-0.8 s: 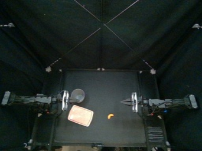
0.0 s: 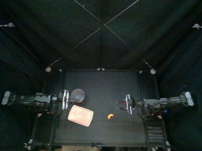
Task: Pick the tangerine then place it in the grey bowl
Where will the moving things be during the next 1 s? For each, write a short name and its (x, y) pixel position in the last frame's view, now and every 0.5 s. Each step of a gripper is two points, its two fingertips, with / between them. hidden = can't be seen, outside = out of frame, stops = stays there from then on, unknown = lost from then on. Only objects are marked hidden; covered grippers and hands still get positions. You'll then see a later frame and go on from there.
right gripper: (115, 107)/(115, 103) (111, 114)/(110, 106) (107, 117)/(105, 108)

